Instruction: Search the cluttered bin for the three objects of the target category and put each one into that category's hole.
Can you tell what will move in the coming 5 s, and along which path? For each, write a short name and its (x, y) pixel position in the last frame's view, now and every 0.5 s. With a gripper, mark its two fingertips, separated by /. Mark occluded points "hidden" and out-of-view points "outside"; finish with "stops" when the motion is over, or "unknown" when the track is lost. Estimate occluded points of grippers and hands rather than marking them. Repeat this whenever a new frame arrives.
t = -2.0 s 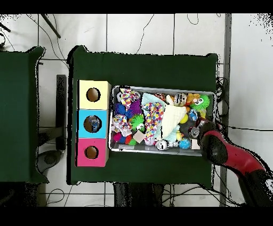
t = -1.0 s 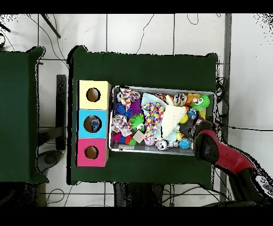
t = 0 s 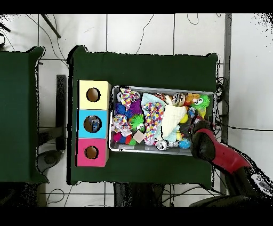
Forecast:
gripper: (200, 113)/(207, 116) (202, 115)/(202, 115) (202, 116)/(202, 116) (202, 116)/(202, 116) (201, 118)/(201, 118) (200, 118)/(201, 118) (197, 117)/(205, 120) (198, 117)/(205, 120) (198, 117)/(205, 120) (198, 116)/(205, 119) (200, 116)/(202, 117)

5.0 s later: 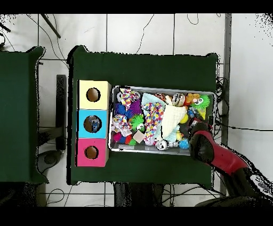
crushed blue can: (193, 113) (193, 113) (193, 114) (193, 117) stops
gripper: (200, 116)/(202, 117) (200, 116)/(202, 117) (199, 117)/(201, 118) (202, 119)/(202, 119) (206, 121)/(206, 121) (202, 125)/(204, 126) (199, 126)/(207, 129) (193, 128)/(201, 131) (191, 121)/(199, 125) (191, 117)/(199, 120) (191, 117)/(198, 120)

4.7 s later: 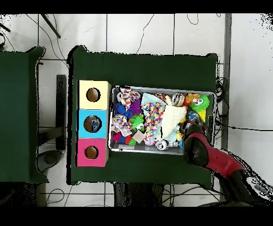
crushed blue can: (194, 119) (194, 119) (194, 118) (194, 118) (193, 118) (193, 119) (191, 121) (191, 121) (190, 123) hidden hidden
gripper: (191, 117)/(198, 120) (191, 117)/(198, 120) (194, 113)/(201, 116) (192, 109)/(199, 112) (190, 108)/(198, 110) (190, 109)/(197, 112) (187, 112)/(195, 114) (187, 113)/(194, 115) (188, 114)/(196, 116) (197, 123)/(199, 123) (199, 123)/(200, 123)

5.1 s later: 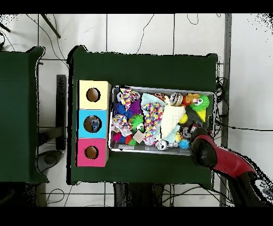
purple bowl: hidden hidden hidden hidden hidden hidden (3, 148) (4, 162) stops
gripper: (199, 123)/(200, 123) (198, 122)/(199, 122) (202, 119)/(202, 119) (206, 116)/(206, 116) (203, 113)/(203, 113) (196, 112)/(205, 115) (190, 115)/(198, 117) (183, 118)/(192, 120) (178, 120)/(185, 122) (180, 119)/(188, 121) (193, 117)/(201, 119)

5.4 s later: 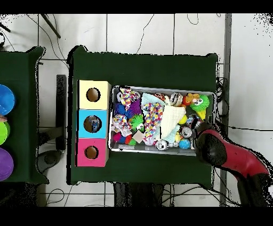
blue bowl: (4, 100) (4, 97) (5, 90) stops
gripper: (199, 117)/(207, 120) (194, 119)/(202, 122) (190, 120)/(198, 123) (192, 119)/(199, 122) (192, 119)/(199, 122) (192, 119)/(199, 121) (192, 112)/(200, 115) (190, 109)/(197, 112) (188, 111)/(195, 113) (189, 110)/(197, 112) (190, 107)/(198, 109)

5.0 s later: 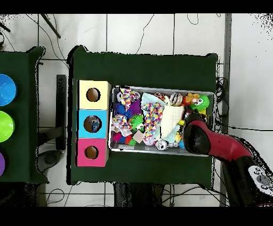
crushed blue can: (192, 119) (193, 120) (194, 121) (195, 123) stops
gripper: (190, 107)/(198, 109) (191, 113)/(199, 115) (192, 115)/(200, 117) (194, 120)/(202, 122) (194, 120)/(202, 123) (194, 120)/(201, 123) (195, 119)/(202, 121) (196, 118)/(204, 121) (197, 118)/(203, 120) (198, 118)/(198, 118) (195, 117)/(195, 117)

